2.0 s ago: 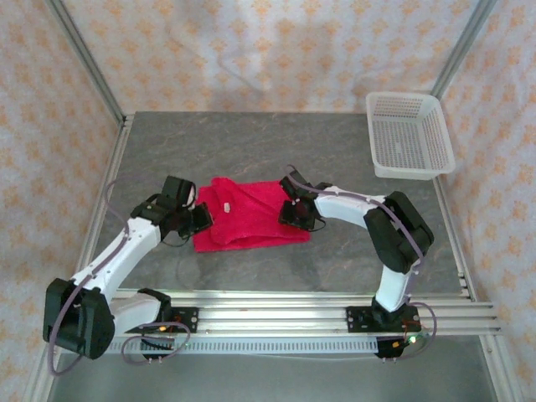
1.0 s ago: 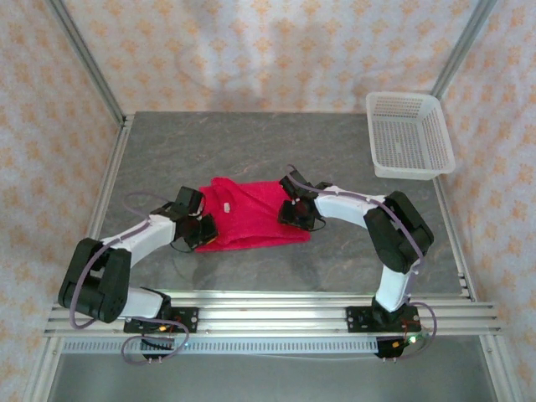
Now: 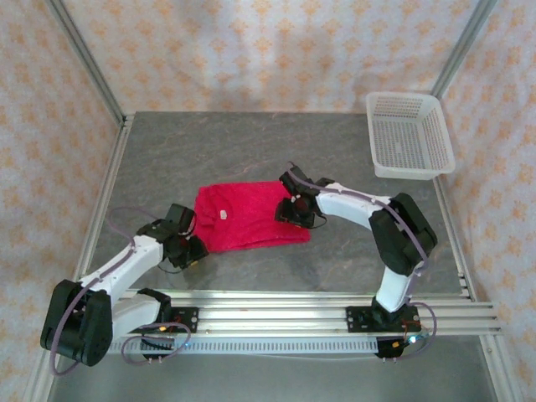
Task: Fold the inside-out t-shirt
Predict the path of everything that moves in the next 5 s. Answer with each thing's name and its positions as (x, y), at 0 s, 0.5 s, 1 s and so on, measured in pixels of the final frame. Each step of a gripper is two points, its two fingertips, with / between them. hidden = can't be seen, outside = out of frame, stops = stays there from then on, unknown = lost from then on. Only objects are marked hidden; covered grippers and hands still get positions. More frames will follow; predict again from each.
red t-shirt: (250, 217) (261, 217) (271, 217) (272, 217) (274, 219) (275, 220) (275, 220) (275, 220) (275, 219) (275, 214) (277, 149)
robot's left gripper: (196, 259)/(204, 255) (215, 228)/(224, 224) (239, 197)/(246, 196) (236, 183)/(246, 181) (239, 207)/(248, 205) (237, 187)/(252, 184) (235, 186)/(247, 183) (239, 186)/(249, 183) (241, 190)/(252, 187) (254, 185)/(254, 184) (256, 122)/(256, 122)
robot's right gripper: (280, 219)/(295, 223) (276, 201)/(287, 204) (296, 233)/(307, 237) (294, 199)/(301, 201) (291, 203)/(298, 205) (303, 190)/(317, 195) (304, 195)/(316, 198) (308, 195)/(308, 195) (307, 195)/(308, 195) (306, 193)/(307, 193) (306, 132)/(307, 132)

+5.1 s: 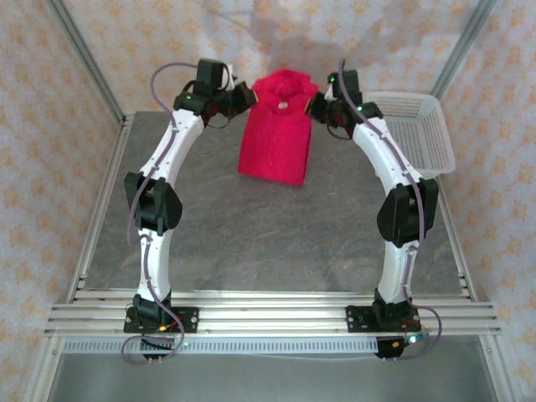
red t-shirt: (277, 128) (278, 175) (280, 180) (277, 176) (277, 175) (276, 175) (270, 173) (269, 175) (267, 177) (265, 178) (211, 163)
robot's left gripper: (255, 101)/(255, 101) (253, 178)/(253, 178) (252, 176)/(252, 176) (247, 171)/(248, 171) (242, 172)/(249, 169) (257, 161)/(263, 157) (251, 184)/(255, 181) (245, 177)/(251, 173) (229, 178)/(240, 173) (271, 174)/(283, 169) (201, 161)/(213, 154)
robot's right gripper: (308, 110)/(309, 110) (305, 188)/(305, 188) (308, 183)/(308, 183) (309, 174)/(309, 174) (305, 165)/(315, 171) (297, 172)/(297, 172) (287, 173)/(287, 174) (283, 151)/(284, 151) (283, 163)/(290, 170) (322, 172)/(332, 180) (325, 171)/(335, 179)

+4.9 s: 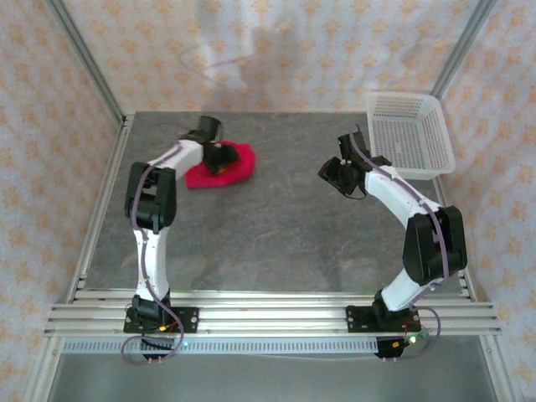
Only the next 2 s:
red t-shirt: (219, 165) (178, 153) stops
robot's left gripper: (224, 168)/(236, 160) (184, 154)/(201, 145) (181, 139)/(213, 136) (170, 193)/(200, 195) (162, 190)/(192, 189)
robot's right gripper: (324, 175)/(334, 183) (331, 163)/(344, 171) (358, 185)/(385, 191) (375, 182)/(403, 193) (369, 184)/(397, 193)

